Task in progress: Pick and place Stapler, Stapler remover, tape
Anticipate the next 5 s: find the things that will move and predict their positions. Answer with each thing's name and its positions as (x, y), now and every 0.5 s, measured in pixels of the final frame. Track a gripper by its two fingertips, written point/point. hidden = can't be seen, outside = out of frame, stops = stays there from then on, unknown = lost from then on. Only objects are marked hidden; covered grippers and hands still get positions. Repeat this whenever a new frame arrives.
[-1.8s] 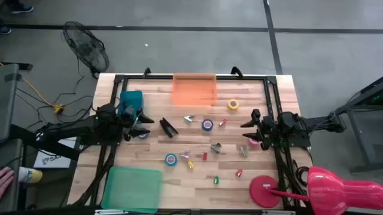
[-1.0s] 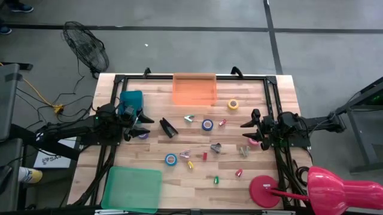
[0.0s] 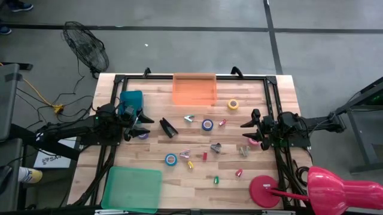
robot's right gripper: (242, 135)/(240, 128) (242, 135)/(240, 128) (242, 135)/(240, 128) (242, 135)/(240, 128) (241, 132)/(240, 125) (240, 125)/(241, 117) (241, 119)/(242, 112) (240, 113)/(243, 108) (238, 117)/(242, 113) (233, 116)/(238, 114) (228, 107)/(233, 103)

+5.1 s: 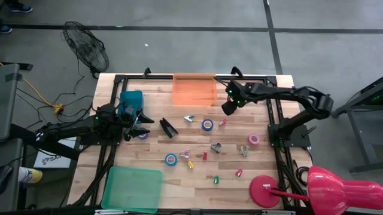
yellow tape roll: hidden (233, 105) (233, 105) (233, 105) hidden hidden hidden (208, 102) (200, 101) (197, 98) (197, 98)
robot's left gripper: (154, 124)/(150, 132) (154, 124)/(150, 132) (154, 124)/(150, 132) (154, 124)/(150, 132) (154, 124)/(150, 132) (154, 124)/(150, 132) (154, 123)/(150, 132) (152, 109)/(149, 115) (151, 105)/(149, 109) (154, 99)/(153, 106) (177, 89)/(178, 98)
robot's right gripper: (229, 107)/(235, 104) (228, 109)/(233, 105) (229, 108)/(233, 105) (229, 108)/(232, 105) (229, 111)/(232, 108) (230, 112)/(231, 112) (223, 112)/(224, 111) (205, 109)/(205, 108) (197, 107)/(197, 107) (195, 104)/(195, 103) (197, 107)/(196, 106)

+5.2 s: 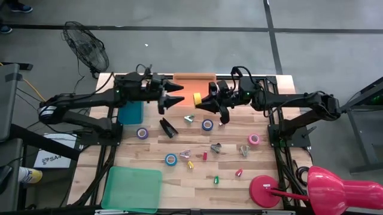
yellow tape roll: (197, 99) (197, 96) (197, 95) (197, 95) (198, 95) (199, 96) (190, 98) (169, 99) (147, 100) (134, 100) (135, 101)
robot's left gripper: (184, 88)/(185, 97) (191, 86)/(192, 95) (192, 83)/(193, 93) (194, 84)/(195, 94) (195, 88)/(195, 92) (197, 93)/(197, 93) (195, 93)/(195, 93) (159, 91)/(159, 91) (136, 96)/(136, 96) (125, 99)/(125, 99) (130, 99)/(130, 99)
robot's right gripper: (196, 106)/(196, 105) (195, 102)/(195, 100) (195, 102)/(195, 100) (195, 102)/(195, 101) (195, 102)/(195, 101) (195, 102)/(195, 101) (197, 107)/(195, 100) (202, 105)/(203, 99) (203, 101)/(206, 95) stops

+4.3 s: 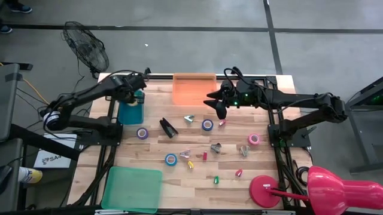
robot's left gripper: (127, 99)/(127, 99) (128, 99)/(128, 99) (132, 99)/(132, 99) (131, 100)/(135, 100) (130, 101)/(136, 101) (134, 110)/(141, 110) (134, 124)/(140, 124) (135, 133)/(141, 133) (136, 136)/(140, 136) (142, 135)/(143, 135) (129, 117)/(129, 117)

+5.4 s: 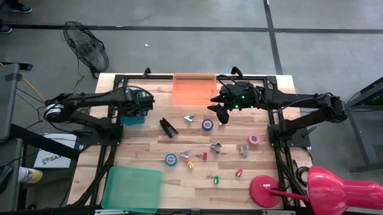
dark blue tape roll: (207, 125) (207, 125) (207, 125) (207, 125) (207, 125) (207, 125) (207, 125) (207, 125) hidden (190, 117) (187, 110)
robot's left gripper: (128, 112)/(129, 112) (131, 110)/(131, 110) (133, 113)/(134, 113) (133, 113)/(138, 112) (136, 103)/(142, 103) (140, 96)/(145, 97) (140, 96)/(145, 97) (140, 96)/(145, 98) (141, 96)/(145, 98) (161, 96)/(162, 98) (172, 97)/(171, 101)
robot's right gripper: (207, 108)/(210, 101) (207, 108)/(210, 101) (207, 108)/(210, 101) (209, 109)/(211, 103) (213, 112)/(217, 108) (208, 121)/(213, 118) (209, 124)/(214, 120) (210, 124)/(214, 121) (205, 122)/(206, 122) (187, 110)/(188, 109) (185, 96)/(185, 95)

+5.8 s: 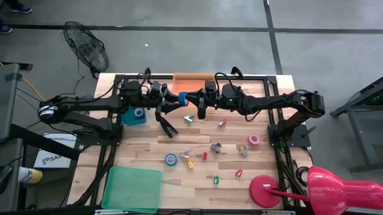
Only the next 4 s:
dark blue tape roll: (183, 99) (181, 98) (180, 97) (180, 97) hidden hidden hidden hidden (130, 107)
robot's left gripper: (183, 99)/(183, 104) (183, 102)/(183, 103) (183, 102)/(183, 102) (176, 97)/(176, 98) (162, 97)/(162, 97) (149, 93)/(149, 93) (137, 95)/(137, 95) (135, 102)/(136, 102) (136, 109)/(137, 109)
robot's right gripper: (184, 95)/(185, 95) (185, 96)/(185, 95) (184, 100)/(186, 95) (195, 103)/(198, 98) (197, 105)/(200, 100) stops

